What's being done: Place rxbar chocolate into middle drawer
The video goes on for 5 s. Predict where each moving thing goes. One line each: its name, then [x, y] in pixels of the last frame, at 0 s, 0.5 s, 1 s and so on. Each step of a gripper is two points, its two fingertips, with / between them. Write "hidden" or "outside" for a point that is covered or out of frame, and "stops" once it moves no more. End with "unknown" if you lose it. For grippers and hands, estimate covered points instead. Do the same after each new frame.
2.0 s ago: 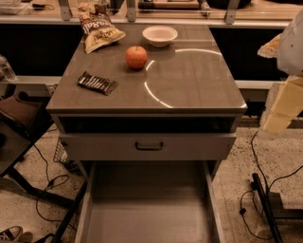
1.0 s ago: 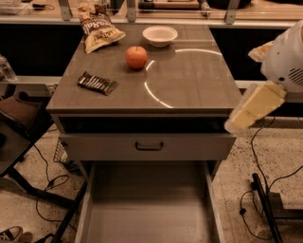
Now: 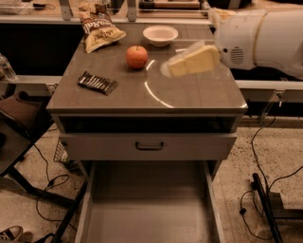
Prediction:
robot gripper: [163, 71]/[210, 11] [141, 69]/[193, 7] [131, 70]/[186, 6] [109, 83]/[158, 22] [90, 94]/[132, 37] [82, 94]/[119, 43] [78, 93]/[111, 46] [81, 95]/[109, 47] [84, 97]/[107, 49] [83, 102]/[105, 57] [82, 107]/[103, 65]

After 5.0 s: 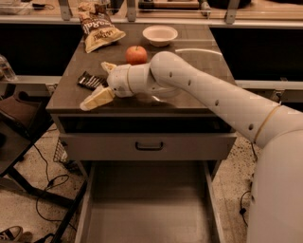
black chocolate rxbar: [97, 84] [95, 83] [91, 86] [88, 90] stops
robot gripper: [82, 107]/[103, 65] [81, 108]/[99, 69] [80, 107]/[91, 76] [79, 105]/[86, 82] [78, 103]/[84, 84] [78, 103]/[84, 84] [78, 103]/[84, 84] [78, 101]/[84, 84] stops

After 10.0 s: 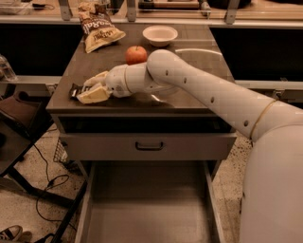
robot gripper: [79, 99]/[85, 84] [79, 99]/[85, 84] [79, 99]/[85, 84] [79, 97]/[87, 80] [79, 101]/[95, 73] [79, 105]/[98, 70] [77, 105]/[88, 78] [75, 99]/[82, 83] [76, 96]/[82, 83] stops

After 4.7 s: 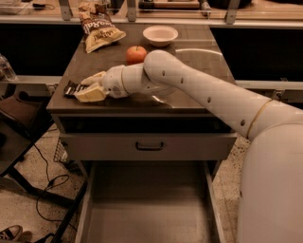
robot gripper: [76, 96]/[82, 83] [76, 96]/[83, 83] [77, 95]/[83, 83] [77, 95]/[83, 83] [77, 95]/[83, 83] [77, 95]/[83, 83] [77, 95]/[83, 83] [77, 95]/[83, 83] [77, 95]/[83, 82] [77, 97]/[87, 78] [77, 105]/[99, 68]

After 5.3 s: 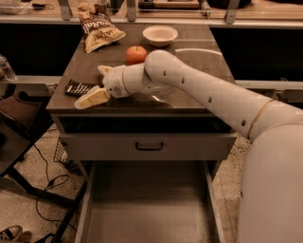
black chocolate rxbar: [84, 90] [84, 90] [84, 90] [84, 90] [84, 90] [84, 90] [84, 90] [83, 89] [81, 87] [81, 87] [83, 77]
robot gripper: [77, 105]/[99, 68] [81, 102]/[102, 62] [84, 96]/[106, 57] [81, 97]/[103, 58] [81, 97]/[103, 60] [81, 99]/[103, 64] [81, 102]/[101, 68] [81, 98]/[96, 72] [81, 92]/[87, 79] [81, 91]/[87, 78] [82, 81]/[88, 70]

